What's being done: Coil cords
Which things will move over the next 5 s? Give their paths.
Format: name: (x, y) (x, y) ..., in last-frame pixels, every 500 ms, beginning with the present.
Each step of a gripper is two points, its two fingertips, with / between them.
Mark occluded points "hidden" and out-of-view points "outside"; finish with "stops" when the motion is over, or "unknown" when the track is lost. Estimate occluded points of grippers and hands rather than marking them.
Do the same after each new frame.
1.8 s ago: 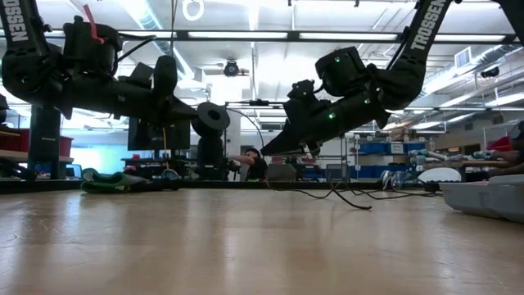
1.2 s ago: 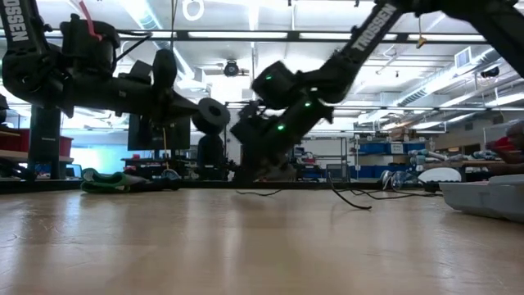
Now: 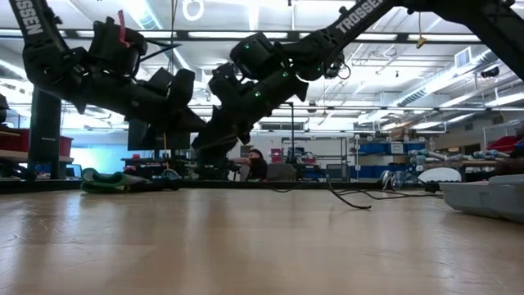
black spool: (217, 140) (215, 148) (217, 139) (220, 129) (220, 130) (219, 138) (218, 144) stops
robot's left gripper: (208, 127)/(208, 127) (206, 139)/(206, 139) (208, 131)/(208, 131) (211, 122)/(211, 122) (210, 120)/(210, 120) (212, 123)/(212, 123) (209, 135)/(209, 135) (208, 134)/(208, 134) (209, 133)/(209, 133) (209, 130)/(209, 130) (210, 135)/(210, 135)
robot's right gripper: (194, 146)/(194, 146) (203, 126)/(203, 126) (197, 117)/(197, 117) (201, 134)/(201, 134) (194, 128)/(194, 128) (196, 122)/(196, 122) (206, 118)/(207, 118) (208, 108)/(208, 108) (206, 105)/(206, 105) (210, 109)/(210, 109) (229, 126)/(229, 126)

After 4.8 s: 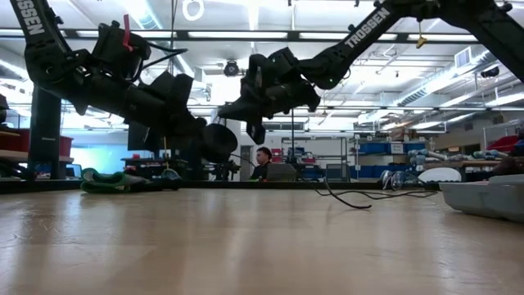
black spool: (218, 143) (218, 145) (219, 146) (220, 141) (221, 133) (223, 123) (224, 122) (225, 125) (227, 130) stops
robot's left gripper: (209, 134)/(209, 134) (211, 135)/(211, 135) (211, 134)/(211, 134) (210, 134)/(210, 134) (214, 119)/(214, 119) (214, 106)/(214, 106) (215, 106)/(215, 106) (216, 107)/(216, 107) (213, 125)/(213, 125) stops
robot's right gripper: (219, 112)/(219, 113) (237, 143)/(237, 143) (256, 165)/(257, 167) (294, 143)/(294, 143) (293, 126)/(294, 126) (251, 135)/(251, 137) (241, 122)/(242, 126) (241, 122)/(241, 122) (243, 121)/(243, 121) (256, 122)/(256, 124) (267, 136)/(267, 138)

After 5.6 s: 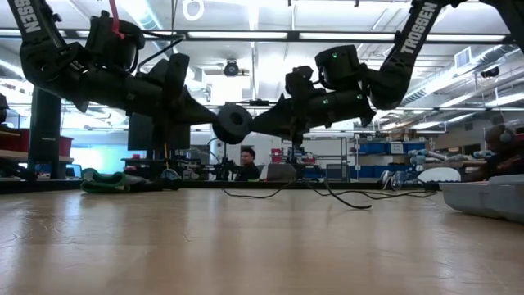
black spool: (232, 124) (232, 120) (231, 119) (230, 116) (229, 119) (224, 129) (218, 136) (216, 141) (217, 142) stops
robot's left gripper: (216, 120)/(216, 120) (216, 117)/(216, 117) (218, 116)/(218, 116) (218, 118)/(219, 115) (217, 117)/(218, 117) (211, 128)/(211, 128) (205, 134)/(205, 134) (203, 140)/(203, 140) (203, 138)/(203, 138) (200, 144)/(200, 144) (207, 140)/(207, 140)
robot's right gripper: (249, 125)/(250, 129) (247, 119)/(247, 121) (247, 117)/(247, 117) (247, 113)/(247, 113) (249, 116)/(249, 118) (280, 135)/(280, 137) (266, 170)/(266, 170) (224, 195)/(229, 194) (223, 197)/(224, 197) (213, 160)/(213, 160) (249, 142)/(249, 142)

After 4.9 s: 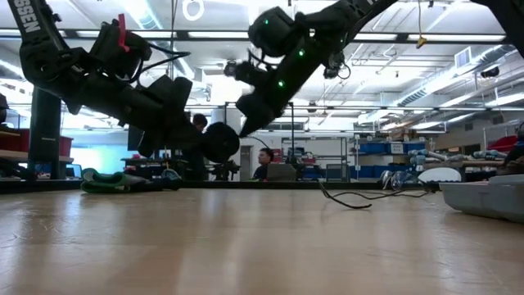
black spool: (220, 143) (224, 134) (222, 133) (214, 145) (213, 147) (214, 146) (216, 142) (218, 137) (220, 133) (222, 128) (220, 134)
thin black cord: (327, 190) (327, 190) (328, 191) (329, 193) (329, 193) (329, 193) (329, 193) (328, 191) (326, 189) (323, 186) (318, 181)
robot's left gripper: (205, 141)/(205, 141) (208, 138)/(208, 138) (210, 129)/(210, 129) (202, 141)/(202, 141) (199, 146)/(199, 146) (201, 143)/(201, 143) (202, 141)/(202, 141) (205, 134)/(205, 134) (210, 123)/(210, 123) (210, 124)/(210, 124) (208, 128)/(208, 128)
robot's right gripper: (239, 136)/(239, 136) (251, 146)/(251, 146) (232, 166)/(233, 165) (266, 181)/(266, 181) (320, 170)/(321, 168) (264, 160)/(266, 160) (265, 192)/(268, 190) (269, 192)/(272, 190) (269, 192)/(269, 192) (242, 170)/(242, 170) (217, 136)/(217, 136)

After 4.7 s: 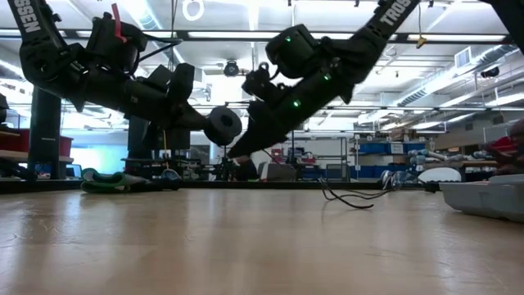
black spool: (223, 126) (218, 138) (217, 144) (220, 142) (220, 141) (220, 141) (221, 138) (222, 134) (226, 128) (224, 129) (218, 140)
thin black cord: (323, 185) (315, 178) (314, 180) (318, 189) (319, 191) (319, 191) (319, 191) (319, 190) (319, 190) (307, 192) (312, 191)
robot's left gripper: (210, 124)/(210, 124) (205, 137)/(205, 137) (205, 141)/(205, 141) (208, 137)/(208, 137) (207, 137)/(207, 137) (207, 137)/(207, 137) (207, 137)/(207, 137) (210, 133)/(210, 133) (213, 126)/(213, 126) (211, 126)/(211, 126) (204, 136)/(204, 136)
robot's right gripper: (230, 157)/(230, 157) (209, 120)/(209, 120) (225, 129)/(226, 129) (247, 153)/(247, 153) (269, 174)/(270, 175) (292, 191)/(293, 192) (274, 167)/(276, 167) (273, 177)/(274, 176) (280, 183)/(280, 182) (261, 194)/(261, 194) (201, 162)/(201, 162)

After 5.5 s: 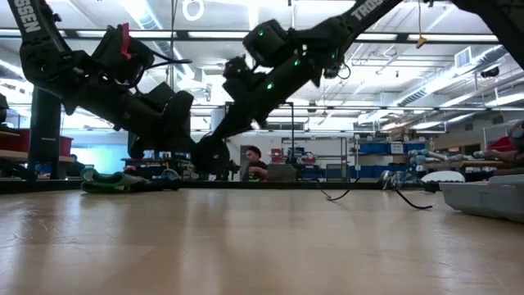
black spool: (210, 155) (217, 146) (219, 141) (220, 139) (222, 136) (223, 132) (224, 128) (225, 125) (225, 125) (225, 125) (218, 142)
thin black cord: (322, 188) (326, 191) (327, 193) (327, 193) (327, 193) (327, 193) (327, 193) (327, 193) (327, 193) (323, 197) (280, 191)
robot's left gripper: (198, 149)/(198, 149) (206, 140)/(206, 140) (205, 139)/(205, 139) (207, 137)/(207, 137) (209, 133)/(209, 133) (210, 129)/(210, 129) (210, 129)/(210, 129) (212, 124)/(212, 124) (213, 123)/(213, 123) (212, 123)/(212, 123) (207, 136)/(207, 136)
robot's right gripper: (212, 139)/(212, 139) (247, 154)/(248, 154) (279, 168)/(280, 168) (321, 150)/(321, 150) (294, 134)/(294, 135) (273, 167)/(275, 168) (274, 161)/(276, 162) (283, 178)/(285, 176) (287, 183)/(287, 183) (261, 183)/(261, 183) (205, 145)/(205, 145)

